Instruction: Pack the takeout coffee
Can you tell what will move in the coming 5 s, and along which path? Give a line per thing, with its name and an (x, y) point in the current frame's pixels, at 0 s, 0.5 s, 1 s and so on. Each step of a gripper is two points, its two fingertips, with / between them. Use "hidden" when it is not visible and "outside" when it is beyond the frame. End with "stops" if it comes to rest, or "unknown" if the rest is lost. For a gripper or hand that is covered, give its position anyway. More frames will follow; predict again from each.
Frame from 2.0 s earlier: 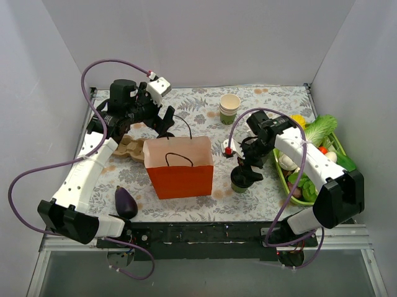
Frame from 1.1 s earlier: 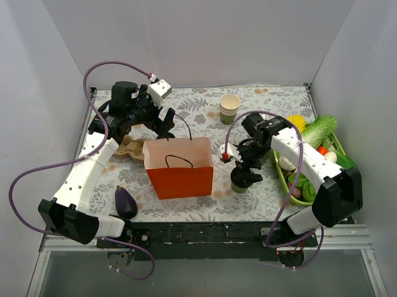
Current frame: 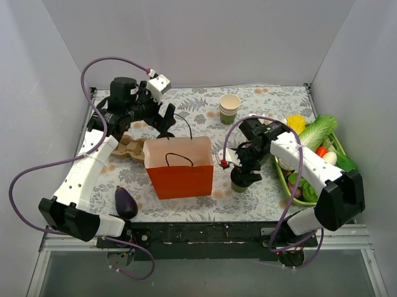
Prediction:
orange paper bag: (179, 167) (170, 131) (171, 133) (170, 135) (172, 134) (172, 134) (173, 132) stops
green coffee cup with black lid: (240, 180) (237, 173) (232, 169) (227, 166) (225, 165) (223, 163) (222, 161) (221, 160) (221, 160) (221, 159) (220, 156)
robot's left gripper: (158, 105)/(176, 121) (144, 89)/(165, 105) (157, 105)/(167, 115) (143, 126)/(154, 145) (121, 107)/(133, 125) (127, 122)/(133, 142) (145, 128)/(147, 140) (150, 133)/(151, 135) (151, 132)/(152, 145) (140, 119)/(144, 135) (142, 126)/(143, 144)
robot's right gripper: (245, 183)/(239, 166) (243, 176)/(237, 158) (238, 172)/(234, 154) (233, 169)/(231, 151) (231, 169)/(230, 151) (229, 167)/(228, 148) (228, 164)/(228, 146) (227, 162)/(226, 145) (226, 162)/(226, 144) stops

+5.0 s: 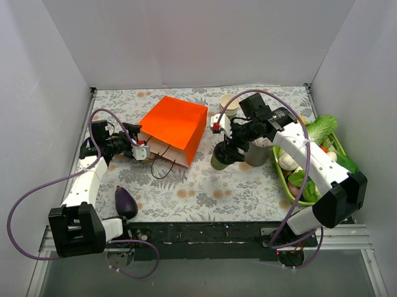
orange paper bag: (174, 131) (178, 128) (180, 124) (181, 121) (184, 131) (185, 133) (198, 141) (210, 153) (213, 149) (213, 151) (214, 158)
green coffee cup with black lid: (220, 157) (220, 156) (218, 137) (217, 116) (210, 119) (201, 131) hidden hidden hidden hidden hidden
robot's left gripper: (141, 126)/(143, 144) (155, 124)/(156, 138) (159, 122)/(159, 123) (162, 100)/(162, 102) (167, 121)/(168, 122) (173, 120)/(174, 121) (183, 124)/(183, 125) (183, 134)/(189, 141) (192, 136)/(192, 137) (194, 132)/(194, 132) (192, 139)/(192, 140)
robot's right gripper: (226, 159)/(226, 142) (224, 158)/(225, 141) (225, 155)/(226, 136) (223, 124)/(227, 101) (219, 141)/(219, 116) (209, 141)/(205, 117) (216, 151)/(209, 129) (222, 166)/(214, 146) (224, 158)/(219, 138) (221, 156)/(216, 135) (217, 163)/(212, 143)

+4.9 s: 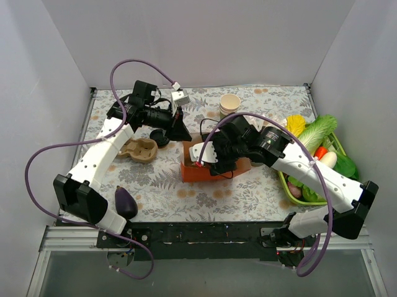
orange paper bag: (215, 158) (213, 159) (212, 160) (212, 162) (212, 165) (211, 164) (211, 162) (210, 158) stops
robot's left gripper: (192, 138)/(192, 139) (190, 142)/(191, 143) (190, 138)/(192, 145) (188, 116)/(193, 133) (176, 110)/(188, 116) (186, 126)/(195, 128) (191, 128)/(199, 131) (191, 132)/(199, 134) (190, 130)/(198, 133) (188, 133)/(196, 136) (187, 133)/(196, 137)
robot's right gripper: (217, 163)/(212, 143) (218, 160)/(216, 140) (218, 164)/(213, 145) (223, 168)/(218, 149) (225, 169)/(220, 150) (225, 168)/(220, 149) (224, 168)/(218, 149) (221, 164)/(215, 147) (222, 159)/(213, 144) (224, 164)/(214, 149) (223, 163)/(215, 148)

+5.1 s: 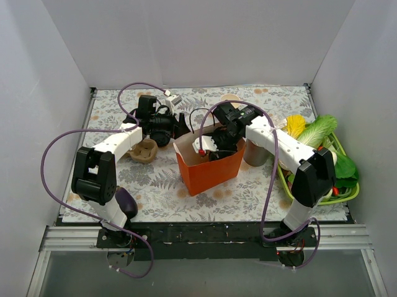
white wrapped straw: hidden hidden hidden hidden (262, 134) (262, 134) (262, 134) (265, 129) (264, 126) (260, 124) (256, 123)
robot's left gripper: (187, 133)/(195, 137) (187, 133)/(195, 138) (187, 131)/(195, 137) (188, 125)/(196, 130) (186, 117)/(195, 124) (181, 113)/(191, 122) (181, 113)/(191, 121) (181, 113)/(191, 121) (181, 112)/(191, 121) (181, 109)/(192, 117) (178, 105)/(190, 114)
robot's right gripper: (224, 164)/(215, 148) (225, 167)/(217, 148) (224, 161)/(217, 139) (216, 120)/(218, 97) (255, 120)/(262, 109) (262, 141)/(268, 132) (266, 139)/(269, 133) (267, 131)/(267, 131) (280, 94)/(280, 94) (275, 85)/(275, 85) (277, 111)/(277, 111)

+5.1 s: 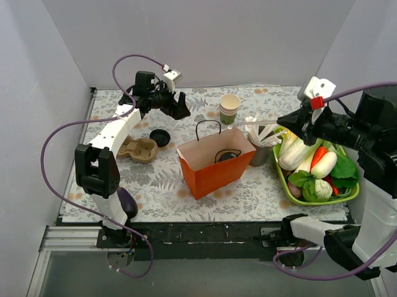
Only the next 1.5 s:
robot's left gripper: (178, 105)/(191, 114) (177, 108)/(190, 116) (172, 111)/(186, 120) (158, 90)/(178, 96)
robot's right gripper: (277, 118)/(277, 118) (248, 128)/(248, 128) (217, 117)/(223, 98) (258, 88)/(280, 81)

